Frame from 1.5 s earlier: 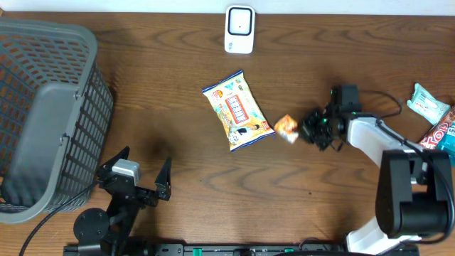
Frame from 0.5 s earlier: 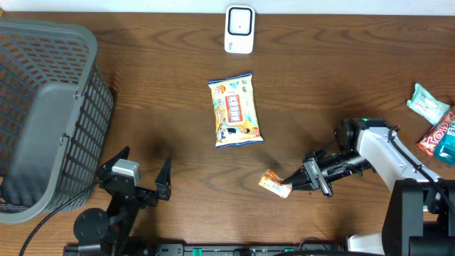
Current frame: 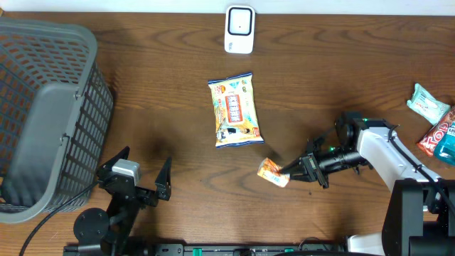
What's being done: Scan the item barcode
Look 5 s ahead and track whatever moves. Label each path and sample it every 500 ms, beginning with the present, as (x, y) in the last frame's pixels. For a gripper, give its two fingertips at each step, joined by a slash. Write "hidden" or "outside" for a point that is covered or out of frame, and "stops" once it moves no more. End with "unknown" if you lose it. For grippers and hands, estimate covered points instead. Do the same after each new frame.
small orange packet: (274, 173) (270, 113) (265, 53) (252, 31) (237, 6) (237, 11) hidden hidden (417, 123) (417, 123) hidden
robot's right gripper: (281, 175)/(281, 175) (278, 113)/(278, 113) (274, 52)/(274, 52) (257, 30)/(257, 30) (244, 11)/(244, 11) (247, 14)/(247, 14) (349, 5)/(349, 5) (423, 86)/(423, 86) (421, 110)/(434, 123) (396, 39)/(419, 66) (245, 71)/(277, 72)

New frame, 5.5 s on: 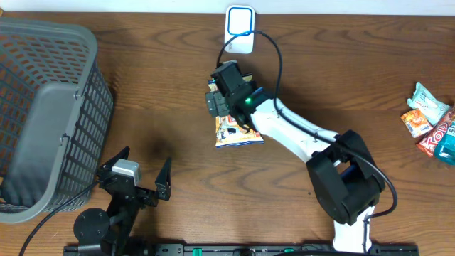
yellow snack bag with blue edges: (235, 110) (238, 117) (231, 125) (208, 129) (208, 129) (209, 131) (213, 136) (217, 145) (220, 147) (236, 142) (246, 136)
robot's right gripper: (212, 101)/(242, 92) (226, 114)/(237, 111) (232, 120)/(232, 120) (234, 113)/(242, 114) (180, 133)/(208, 121) (193, 127)/(219, 127) (206, 137)/(206, 137) (210, 145)/(210, 145) (209, 145)/(209, 145) (237, 142)/(237, 142) (245, 118)/(259, 115)

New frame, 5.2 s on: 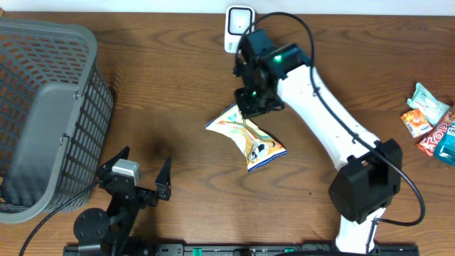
yellow snack bag with blue edges: (246, 137) (256, 133) (256, 134) (257, 133) (255, 138) (252, 143) (250, 149) stops
robot's right gripper: (244, 114)/(244, 114) (239, 135)/(239, 135) (239, 110)/(239, 110) (243, 119)/(243, 119) (242, 120)/(242, 120) (252, 116)/(252, 116) (240, 140)/(240, 140) (229, 131)/(229, 131) (227, 148)/(227, 148) (240, 139)/(243, 138) (240, 155)/(266, 132)

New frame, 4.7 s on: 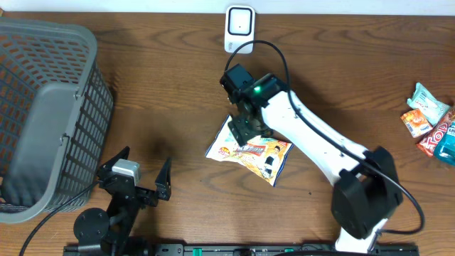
yellow snack bag with blue edges: (249, 150) (248, 152) (262, 140) (249, 151) (242, 149) (245, 157) (257, 178) (256, 178) (255, 177) (255, 176) (249, 170)
robot's right gripper: (242, 138)/(268, 124) (235, 166)/(257, 140) (257, 152)/(260, 149) (249, 157)/(249, 157) (243, 153)/(243, 153) (237, 141)/(237, 141) (240, 153)/(235, 137) (253, 163)/(255, 132) (297, 148)/(334, 165) (261, 162)/(279, 183) (252, 170)/(255, 174)

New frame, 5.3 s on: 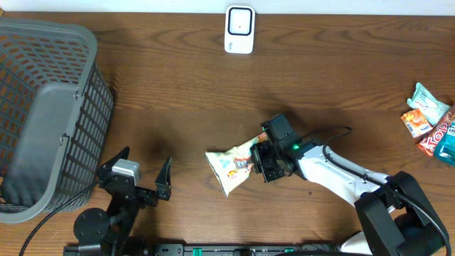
yellow snack bag with blue edges: (242, 161) (250, 119) (255, 96) (256, 93) (257, 92) (257, 92) (263, 90) (262, 109) (255, 108) (248, 104) (249, 102)
robot's right gripper: (250, 165)/(250, 165) (263, 126)/(263, 126) (248, 75)/(245, 83) (231, 115)/(249, 98) (245, 112)/(269, 88) (250, 121)/(270, 97) (261, 109)/(271, 97) (269, 115)/(269, 115) (254, 115)/(254, 115) stops

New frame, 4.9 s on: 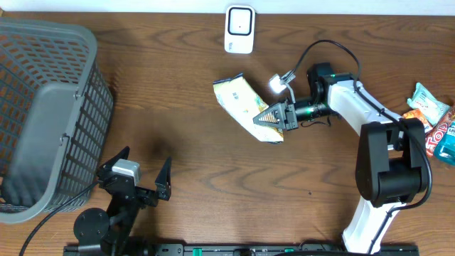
yellow snack bag with blue edges: (247, 108) (255, 80) (262, 54) (266, 37) (276, 52) (283, 65) (285, 68) (291, 69) (328, 78) (391, 95) (397, 96)
robot's right gripper: (253, 119)/(253, 119) (262, 98)/(262, 98) (272, 53)/(272, 53) (267, 43)/(267, 43) (277, 45)/(277, 45) (335, 61)/(337, 61) (265, 63)/(297, 55) (285, 74)/(291, 73) (339, 85)/(339, 85) (404, 98)/(407, 99) (398, 68)/(434, 85)

